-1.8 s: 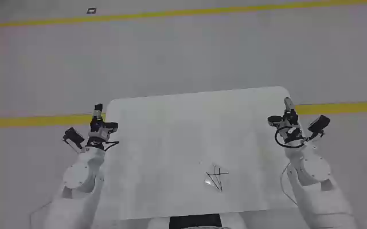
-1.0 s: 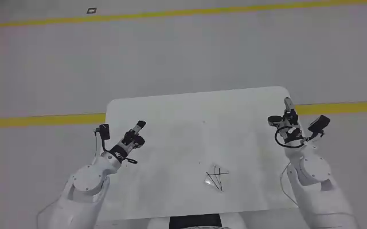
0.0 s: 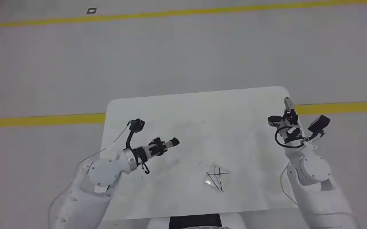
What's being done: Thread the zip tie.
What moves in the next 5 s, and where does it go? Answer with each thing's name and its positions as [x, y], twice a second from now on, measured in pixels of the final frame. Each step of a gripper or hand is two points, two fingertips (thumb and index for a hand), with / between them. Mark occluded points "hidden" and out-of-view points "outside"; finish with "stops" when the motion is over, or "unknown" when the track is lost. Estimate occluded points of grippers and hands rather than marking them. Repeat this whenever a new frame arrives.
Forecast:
robot's left gripper: [160, 144]/[177, 141] [162, 148]/[182, 150] [168, 158]/[189, 171] [168, 158]/[190, 171] [186, 146]/[201, 177] [195, 148]/[208, 180] [198, 149]/[209, 183] [207, 153]/[209, 190] stops

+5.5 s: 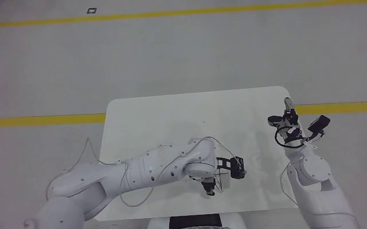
robot's left gripper: [211, 159]/[211, 196] [209, 159]/[210, 195] [209, 157]/[209, 193] [207, 158]/[207, 193] [210, 158]/[210, 189] [212, 170]/[211, 180] [211, 171]/[211, 182] [212, 170]/[212, 182] [214, 171]/[214, 182] stops

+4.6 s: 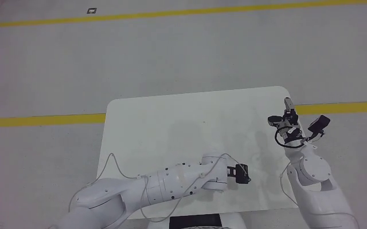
robot's left gripper: [214, 171]/[214, 184] [215, 172]/[215, 184] [216, 172]/[216, 185] [215, 172]/[215, 187] [214, 173]/[214, 183] [215, 177]/[215, 178] [216, 176]/[216, 177] [215, 174]/[215, 174] [211, 169]/[211, 169] [203, 162]/[203, 162] [193, 157]/[193, 157]

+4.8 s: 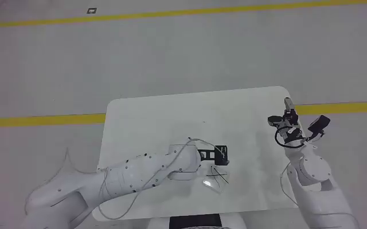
black zip tie: hidden hidden hidden hidden hidden [183, 136] [183, 129] [182, 121] [185, 117] [192, 114] [195, 114]
robot's left gripper: [197, 158]/[197, 158] [189, 156]/[189, 156] [185, 154]/[185, 154] [186, 137]/[186, 137] [186, 133]/[186, 133] [185, 132]/[185, 132] [181, 117]/[181, 117] [180, 115]/[180, 115] [185, 111]/[185, 111] [189, 108]/[189, 108] [194, 111]/[194, 111]
robot's right gripper: [289, 97]/[273, 117] [289, 97]/[273, 117] [289, 97]/[273, 117] [289, 97]/[273, 117] [289, 97]/[273, 117] [289, 97]/[273, 117] [289, 97]/[273, 117] [288, 97]/[272, 117] [249, 116]/[242, 127] [233, 122]/[228, 130] [215, 129]/[208, 138]

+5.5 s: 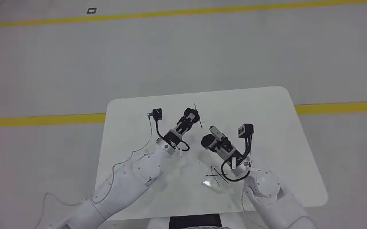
black zip tie: [198, 115] [198, 115] [198, 115] [198, 115] [198, 115] [200, 116] [205, 119] [209, 123] [205, 128] [198, 145] [194, 149]
robot's left gripper: [195, 111]/[196, 111] [195, 111]/[196, 111] [195, 111]/[196, 111] [195, 111]/[196, 111] [195, 111]/[196, 111] [195, 111]/[196, 111] [190, 113]/[196, 109] [181, 126]/[184, 117] [181, 133]/[180, 121] [173, 152]/[172, 140] [174, 157]/[172, 149]
robot's right gripper: [212, 127]/[204, 138] [206, 123]/[199, 132] [202, 122]/[199, 127] [200, 123]/[199, 126] [200, 124]/[200, 125] [201, 124]/[201, 125] [208, 122]/[208, 122] [213, 129]/[213, 129] [211, 133]/[211, 133] [206, 149]/[206, 149] [204, 154]/[204, 154]

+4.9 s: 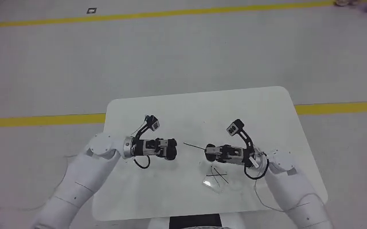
black zip tie: [196, 147] [188, 159] [185, 158] [183, 157] [183, 157] [183, 158] stops
robot's left gripper: [175, 153]/[174, 142] [177, 159]/[174, 150] [179, 161]/[176, 152] [185, 165]/[182, 156] [185, 166]/[182, 156] [186, 164]/[184, 155] [186, 163]/[185, 155] [188, 163]/[189, 157] stops
robot's right gripper: [205, 150]/[204, 151] [197, 160]/[197, 161] [195, 160]/[195, 160] [191, 159]/[191, 160] stops

